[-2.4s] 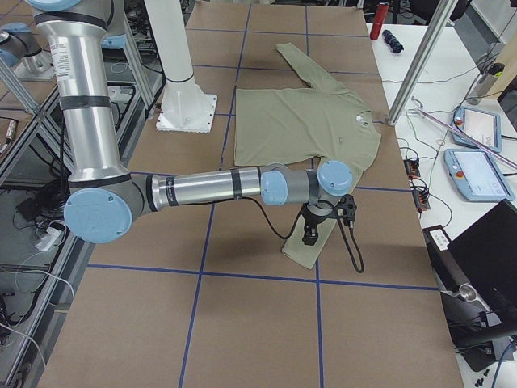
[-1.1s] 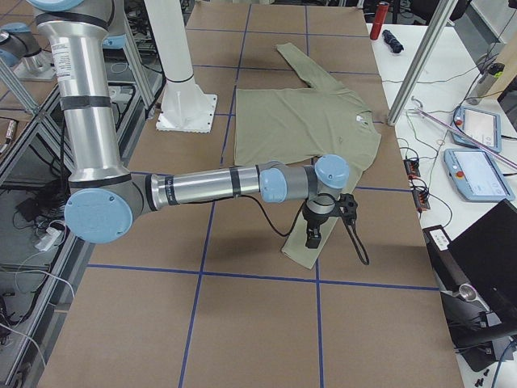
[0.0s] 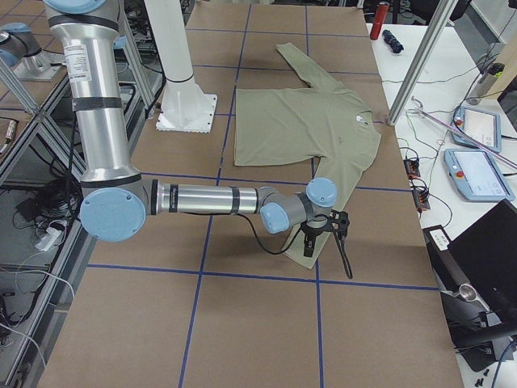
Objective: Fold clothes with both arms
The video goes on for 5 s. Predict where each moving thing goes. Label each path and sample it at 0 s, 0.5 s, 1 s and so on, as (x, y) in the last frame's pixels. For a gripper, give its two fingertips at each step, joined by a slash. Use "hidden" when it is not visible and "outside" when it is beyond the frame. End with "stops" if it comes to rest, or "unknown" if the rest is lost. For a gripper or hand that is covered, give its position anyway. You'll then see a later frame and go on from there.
olive green long-sleeve shirt: (311, 136) (311, 136) (311, 136) (311, 136) (311, 136) (311, 136) (311, 136) (312, 135) (313, 133) (312, 128) (311, 125)
robot's right gripper: (309, 230)/(307, 253) (311, 240)/(308, 262) (315, 249)/(311, 270) (314, 254)/(310, 273) (312, 258)/(308, 274) (311, 260)/(308, 272) (310, 261)/(308, 269) (311, 252)/(311, 253) (320, 183)/(319, 183) (327, 119)/(327, 119) (332, 77)/(332, 77)

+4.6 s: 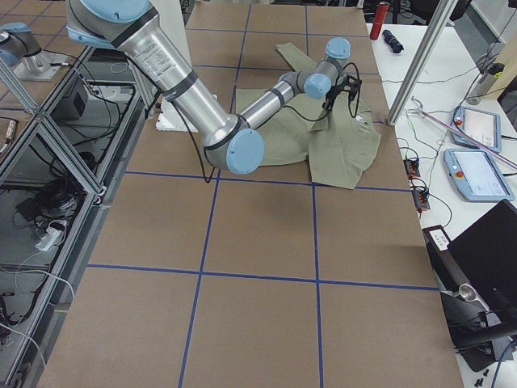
robot's left gripper: outside outside outside/(298, 0) (300, 6)/(296, 10) (296, 27)/(293, 31) (292, 39)/(290, 44) (291, 41)/(290, 45) (290, 43)/(289, 47) (289, 45)/(289, 47) (286, 45)/(286, 45) (296, 43)/(296, 43)
robot's right gripper: (329, 111)/(329, 111) (331, 75)/(331, 75) (324, 70)/(324, 70) (321, 65)/(317, 72) (324, 56)/(316, 71) (326, 64)/(318, 79) (326, 66)/(318, 81) (326, 67)/(317, 83) (325, 68)/(317, 84) (325, 70)/(316, 86) (328, 96)/(321, 113)

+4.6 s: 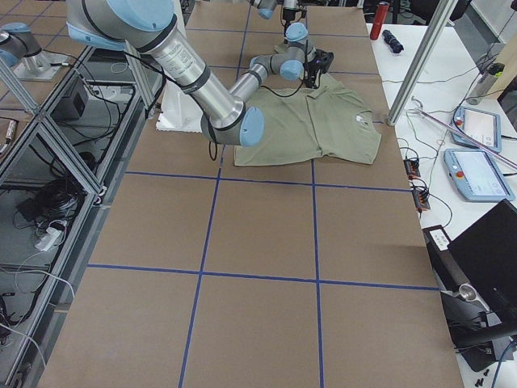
robot's left gripper: (286, 45)/(286, 45) (299, 43)/(299, 43) (315, 64)/(316, 64) (333, 107)/(333, 107) (336, 119)/(338, 119) (324, 111)/(333, 106) (300, 88)/(308, 82) (287, 71)/(295, 64) stops
robot's right gripper: (324, 72)/(316, 88) (330, 100)/(323, 118) (338, 135)/(333, 155) (336, 158)/(333, 180) (334, 160)/(331, 182) (327, 149)/(322, 171) (293, 141)/(285, 160) (266, 134)/(256, 150) (254, 139)/(243, 154) (253, 145)/(242, 159) (249, 151)/(238, 165)

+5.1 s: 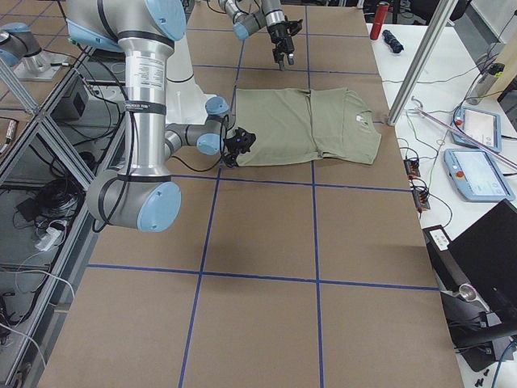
robot's left gripper: (284, 72)/(291, 66) (283, 72)/(291, 66) (283, 72)/(291, 66) (282, 71)/(290, 65) (260, 75)/(267, 74) (242, 80)/(248, 85) (238, 82)/(243, 88) (234, 87)/(238, 92) (233, 89)/(237, 94) stops
robot's right gripper: (248, 152)/(237, 166) (247, 155)/(238, 167) (244, 161)/(241, 164) (240, 160)/(240, 160) (230, 157)/(230, 157) (225, 159)/(225, 159) stops

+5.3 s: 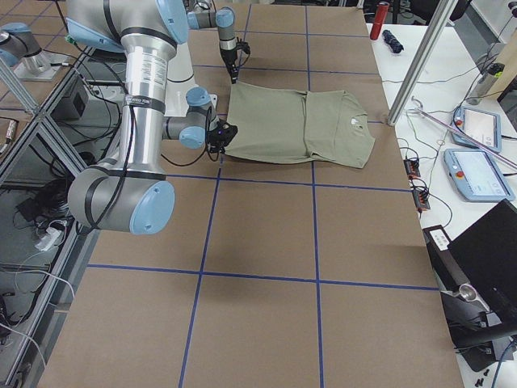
olive green long-sleeve shirt: (300, 125) (291, 123) (288, 122) (297, 124) (306, 125) (310, 126) (314, 127) stops
robot's left gripper: (234, 84)/(234, 85) (229, 78)/(230, 78) (226, 71)/(226, 72) (258, 68)/(258, 68) (299, 69)/(299, 69) (321, 79)/(321, 80) (332, 86)/(332, 86) (336, 85)/(336, 85) (337, 85)/(337, 85) (338, 83)/(340, 84) (340, 79)/(343, 82)
robot's right gripper: (223, 152)/(223, 153) (213, 144)/(212, 144) (211, 138)/(211, 138) (240, 137)/(240, 137) (290, 138)/(290, 138) (333, 154)/(333, 154) (348, 161)/(348, 161) (349, 165)/(349, 165) (350, 163)/(350, 164) (351, 154)/(348, 161) (324, 155)/(318, 165)

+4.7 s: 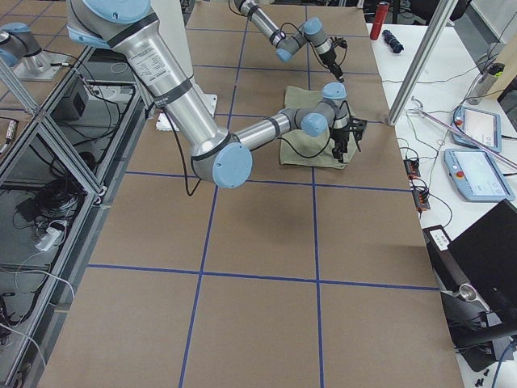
olive green long-sleeve shirt: (317, 128) (317, 128) (317, 128) (317, 128) (315, 128) (311, 129) (291, 135) (272, 140) (263, 142) stops
robot's left gripper: (339, 80)/(342, 83) (340, 79)/(343, 81) (340, 78)/(343, 80) (340, 78)/(343, 80) (340, 78)/(343, 80) (335, 75)/(338, 76) (315, 74)/(318, 74) (299, 78)/(303, 78) (285, 88)/(290, 90) (276, 95)/(281, 98) (275, 98)/(278, 100)
robot's right gripper: (343, 154)/(340, 162) (312, 153)/(305, 164) (295, 152)/(287, 163) (290, 157)/(282, 167) (286, 163)/(285, 164) (272, 159)/(272, 159) (224, 149)/(224, 149) (199, 141)/(196, 145) (220, 131)/(208, 145) (226, 132)/(213, 146) (226, 133)/(214, 146)

